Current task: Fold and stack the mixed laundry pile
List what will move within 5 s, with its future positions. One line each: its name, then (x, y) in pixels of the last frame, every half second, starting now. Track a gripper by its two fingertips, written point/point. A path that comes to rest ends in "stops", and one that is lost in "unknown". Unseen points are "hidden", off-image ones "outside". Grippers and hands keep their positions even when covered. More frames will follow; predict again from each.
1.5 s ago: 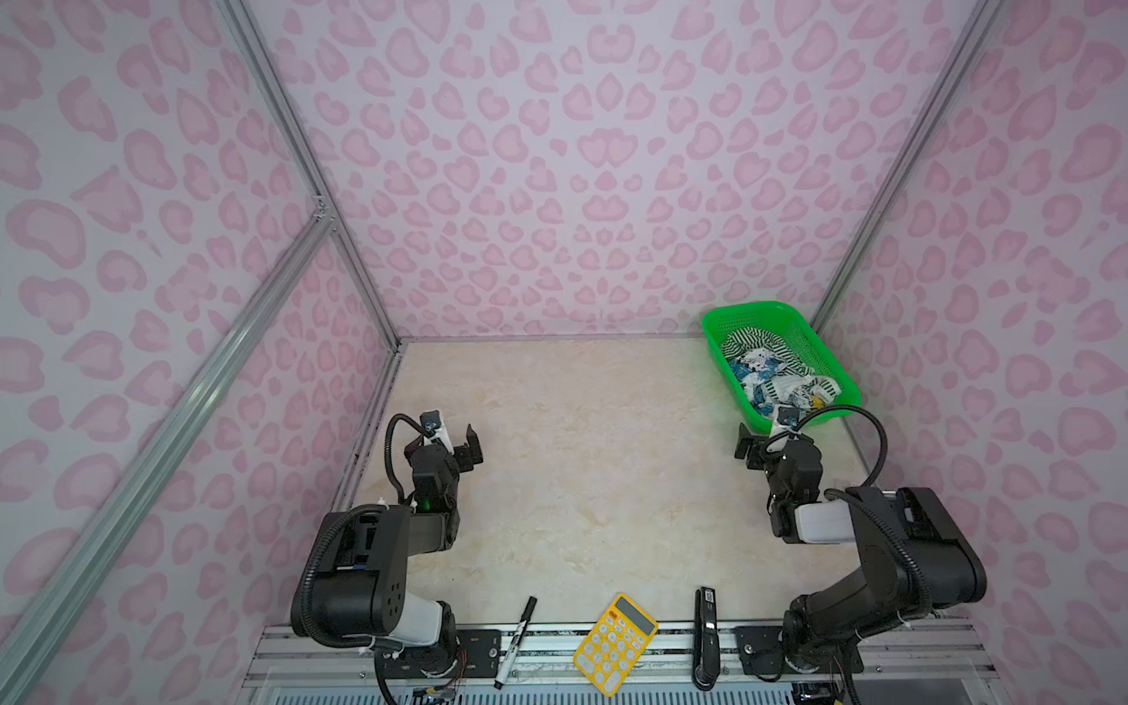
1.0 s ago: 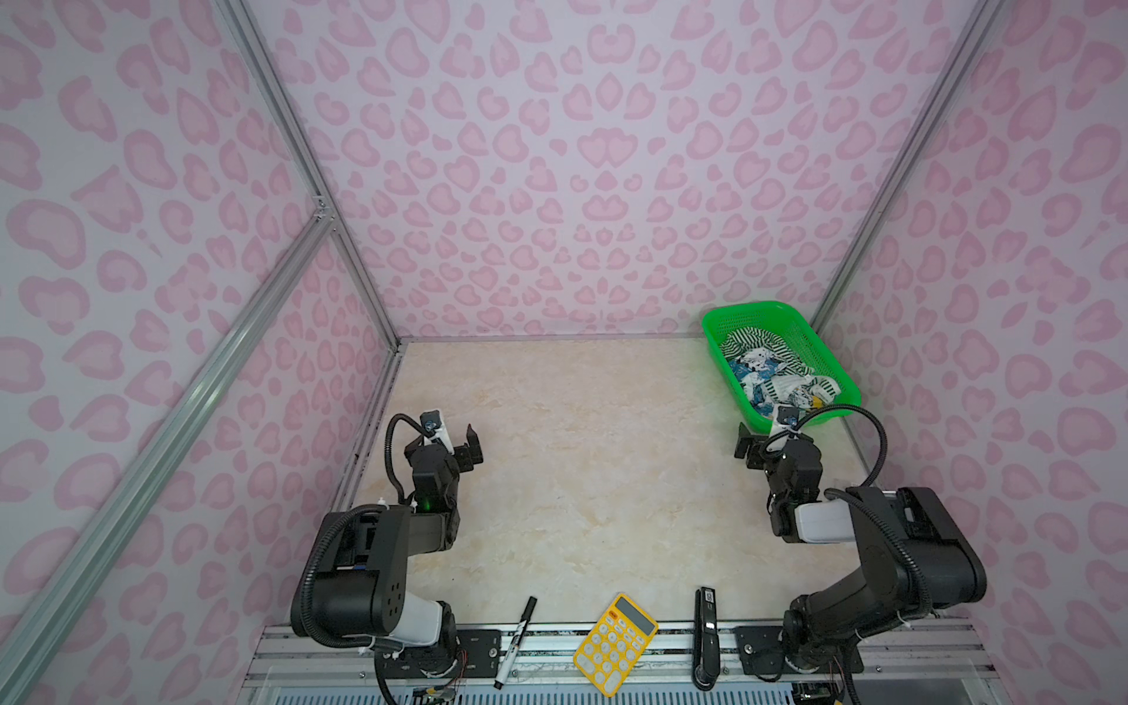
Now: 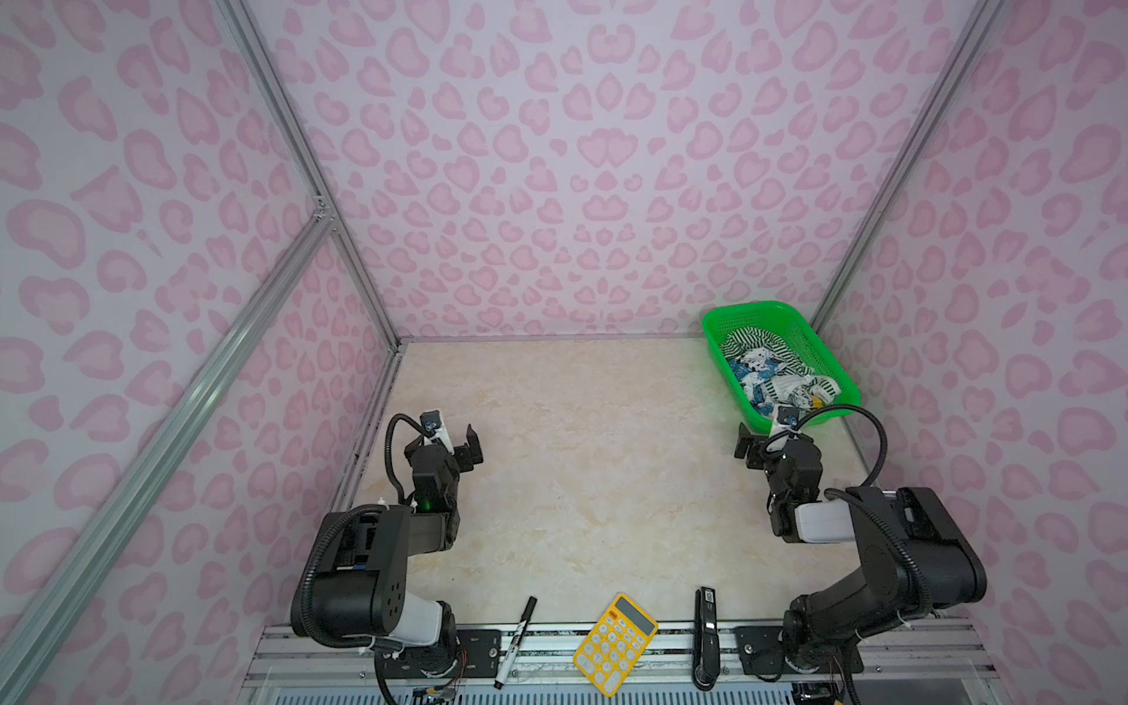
white garment with blue and yellow print: (781, 384) (781, 384) (781, 384) (782, 383) (784, 381) (774, 381) (683, 398) (599, 441) (609, 452) stops
green and white striped garment: (763, 354) (763, 354) (763, 354) (763, 354) (764, 354) (758, 357) (705, 378) (656, 418) (679, 442) stops
robot's left gripper: (427, 435)/(469, 427) (423, 409)/(469, 402) (424, 390)/(473, 383) (445, 400)/(492, 399) (449, 407)/(495, 406) (454, 411)/(499, 408) (462, 408)/(506, 405) (493, 412)/(529, 417) (554, 437)/(582, 448) (529, 435)/(563, 438) (534, 443)/(558, 441)
robot's right gripper: (743, 425)/(786, 429) (756, 410)/(802, 416) (771, 355)/(809, 361) (765, 363)/(791, 371) (764, 372)/(765, 372) (777, 322)/(778, 323) (728, 237)/(729, 237) (660, 335)/(662, 335) (680, 389)/(702, 386) (645, 444)/(658, 444) (652, 412)/(653, 412)

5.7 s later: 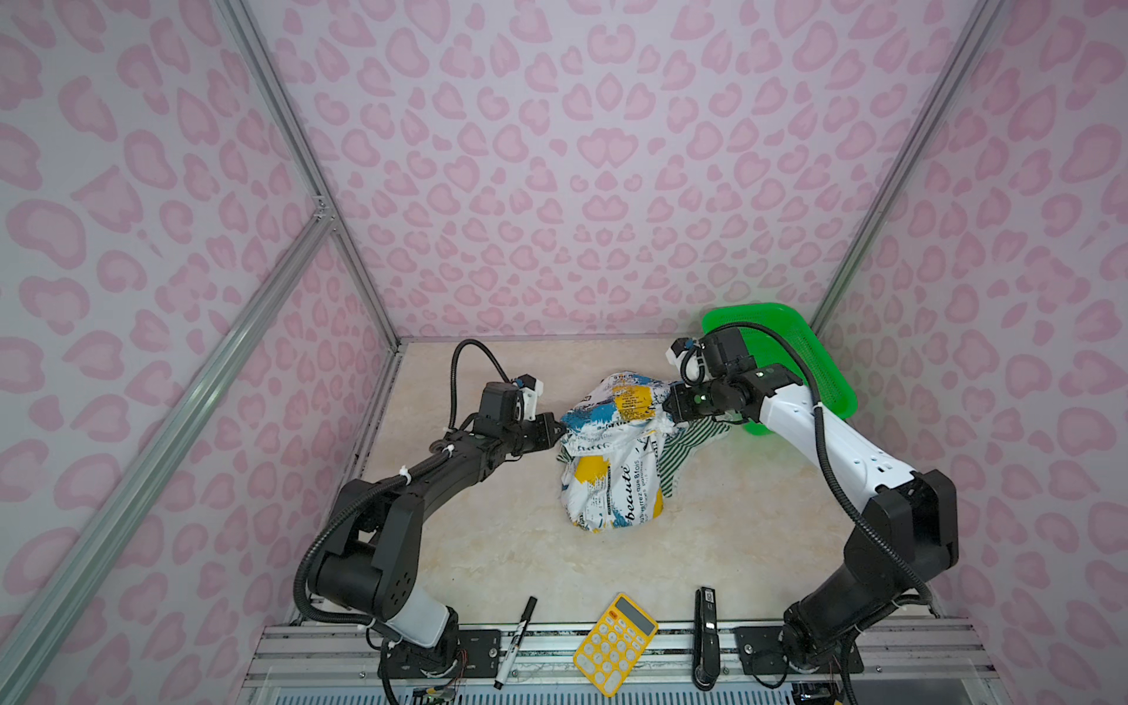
white garment with blue and yellow print: (615, 449) (610, 438) (551, 427) (489, 432) (491, 437) (499, 436) stops
green and white striped garment: (677, 442) (670, 435) (657, 438) (629, 443) (643, 418) (684, 364) (747, 360) (781, 356) (777, 376) stops
robot's left gripper: (565, 431)/(565, 430) (551, 386)/(551, 386) (475, 313)/(475, 313) (450, 349)/(450, 349) (436, 358)/(436, 358) (449, 363)/(449, 362) (485, 362)/(485, 362) (504, 363)/(504, 363) (527, 359)/(527, 359) (521, 350)/(521, 350) (443, 342)/(443, 342)
robot's right gripper: (664, 407)/(665, 407) (669, 392)/(670, 392) (668, 404)/(690, 399) (612, 415)/(639, 403) (622, 423)/(629, 420) (705, 307)/(706, 307) (775, 343)/(776, 343) (830, 317)/(831, 317) (795, 339)/(816, 342) (670, 379)/(702, 369) (591, 430)/(613, 418)

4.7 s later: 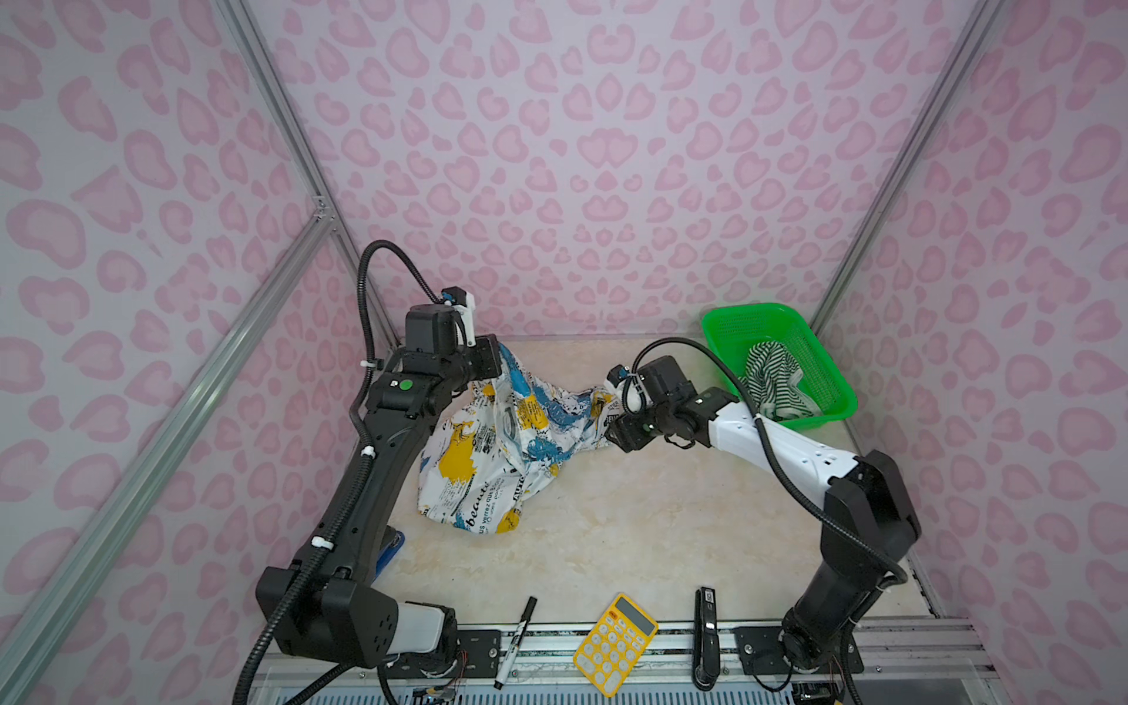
white garment with blue and yellow print: (504, 439) (500, 440) (499, 443) (519, 440) (535, 441) (544, 444) (554, 436) (583, 363) (587, 323) (573, 384) (550, 300)
robot's left gripper: (496, 346)/(496, 346) (448, 345)/(449, 345) (427, 369)/(457, 355) (506, 437)/(535, 436) (537, 449)/(557, 454) (550, 449)/(566, 455) (565, 445)/(566, 446) (502, 276)/(503, 276) (456, 237)/(457, 237) (451, 319)/(452, 319) (404, 213)/(405, 213)
robot's right gripper: (610, 433)/(632, 417) (591, 428)/(613, 418) (595, 429)/(611, 424) (618, 424)/(619, 424) (637, 426)/(638, 426) (646, 434)/(647, 434) (654, 430)/(655, 430) (704, 342)/(705, 342) (726, 289)/(726, 288) (696, 358)/(697, 358) (679, 247)/(680, 246)

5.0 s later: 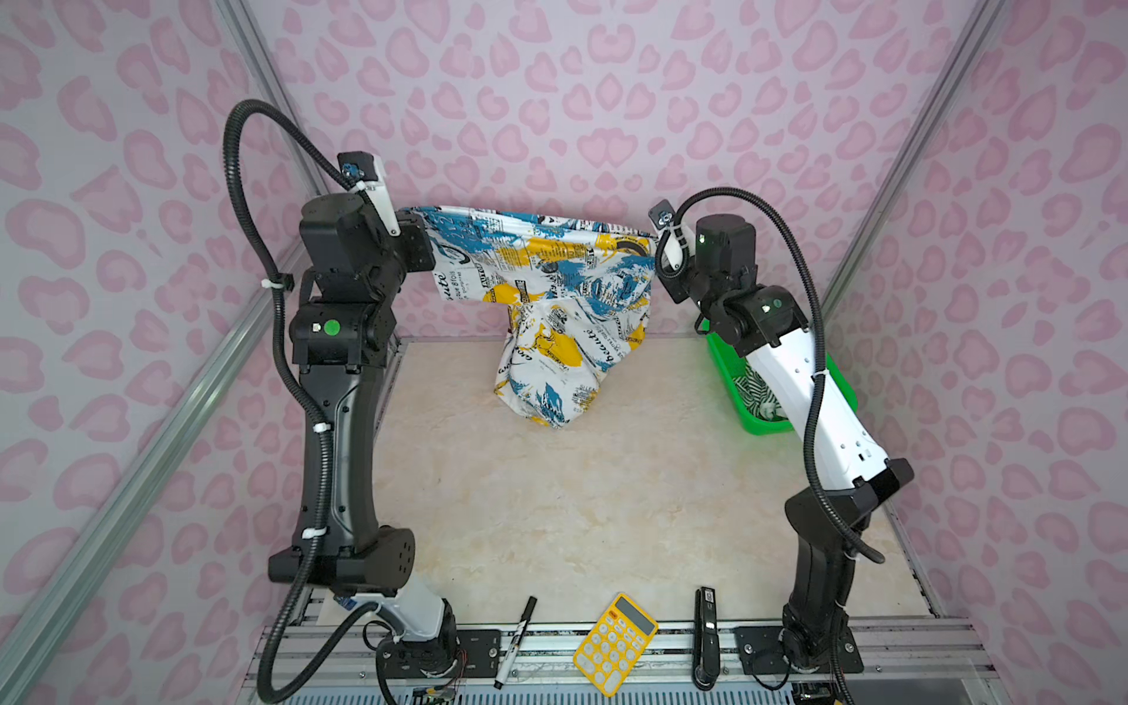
white garment with blue and yellow print: (550, 300) (582, 391) (592, 437) (592, 448) (592, 454) (591, 455) (591, 454) (590, 448) (591, 448) (596, 453) (602, 456)
robot's left gripper: (404, 213)/(405, 213) (472, 399)/(473, 399) (473, 466)/(475, 465) (478, 477)/(500, 470) (461, 469)/(487, 457) (482, 475)/(492, 470) (496, 469)/(504, 465) (486, 415)/(486, 415) (452, 432)/(479, 430) (507, 452)/(530, 450) (523, 488)/(539, 485)
robot's right gripper: (679, 247)/(680, 246) (695, 411)/(695, 411) (673, 474)/(695, 465) (669, 475)/(689, 473) (690, 430)/(702, 429) (692, 482)/(713, 479) (686, 487)/(707, 486) (699, 484)/(707, 485) (705, 485)/(714, 486) stops

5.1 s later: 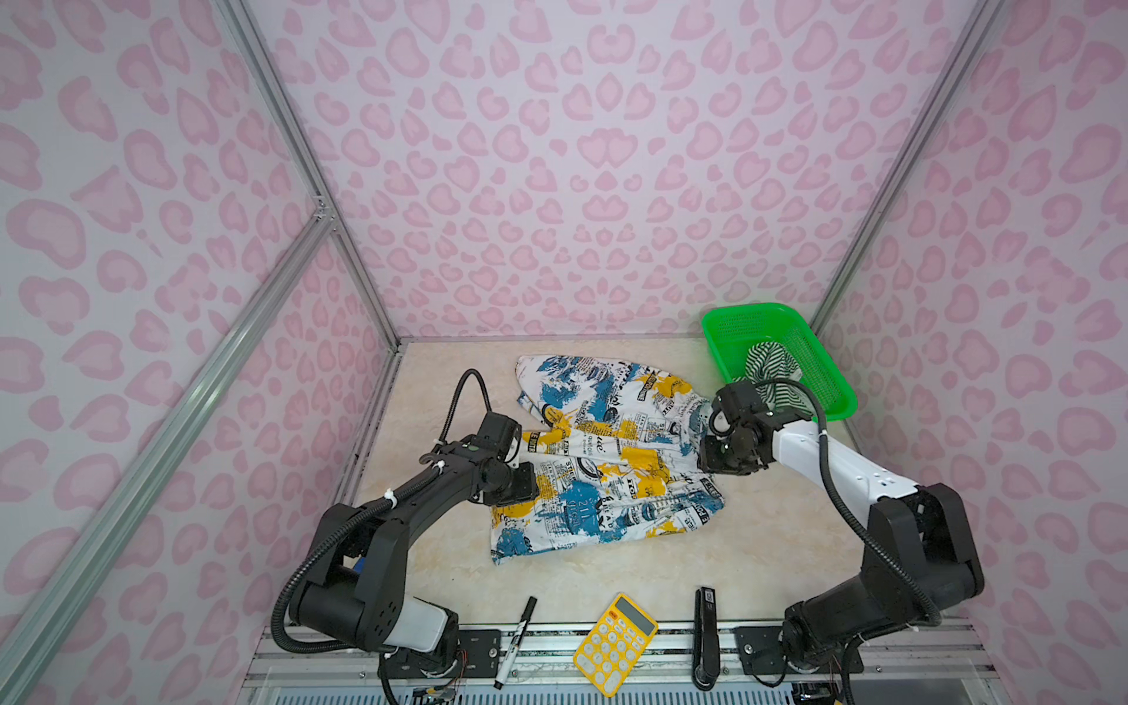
robot's left gripper: (524, 495)/(538, 492) (529, 505)/(536, 504) (532, 481)/(541, 479) (518, 416)/(538, 409) (535, 383)/(550, 382) (547, 387)/(563, 388) (548, 387)/(560, 388) (562, 398)/(562, 398) (519, 399)/(524, 397) (525, 378)/(534, 378) (528, 386)/(536, 387)
robot's right gripper: (699, 468)/(719, 469) (682, 428)/(697, 429) (702, 419)/(702, 419) (716, 453)/(730, 452) (694, 439)/(714, 436) (692, 453)/(710, 453) stops

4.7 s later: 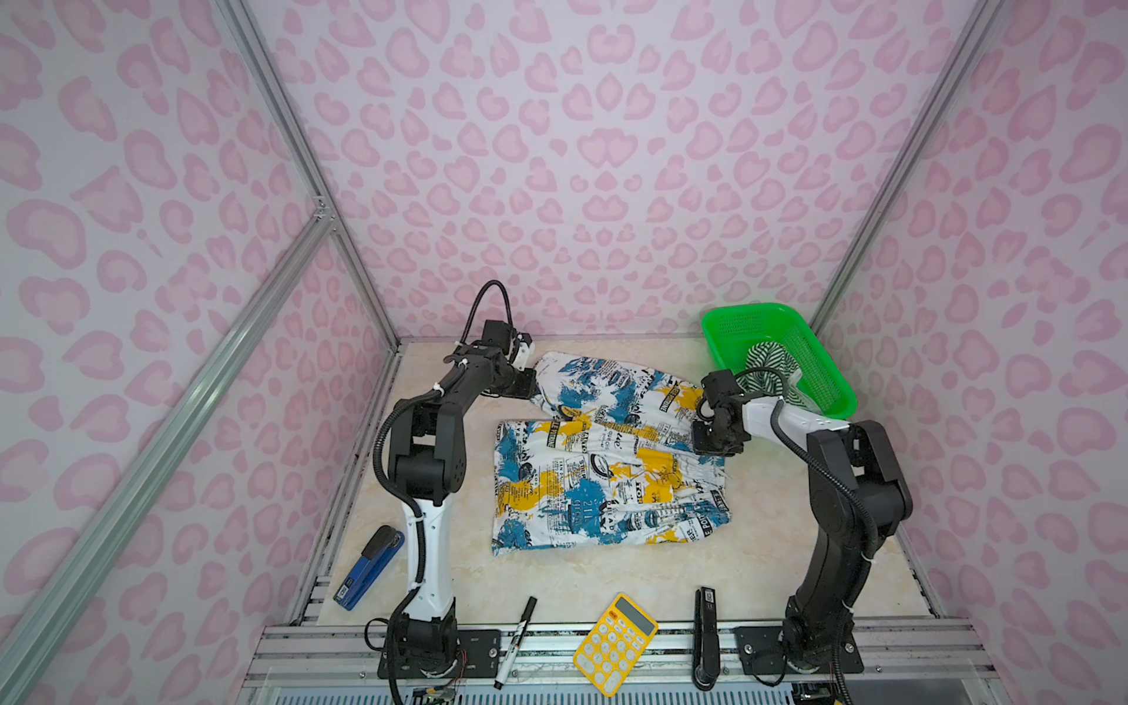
robot's left gripper: (528, 390)/(537, 390) (534, 390)/(543, 392) (536, 397)/(546, 399) (544, 403)/(544, 403) (520, 400)/(520, 400) (496, 408)/(505, 405) (510, 383)/(524, 379) (529, 386)/(536, 384) (522, 379)/(522, 379) (517, 403)/(531, 398) (523, 409)/(524, 409)

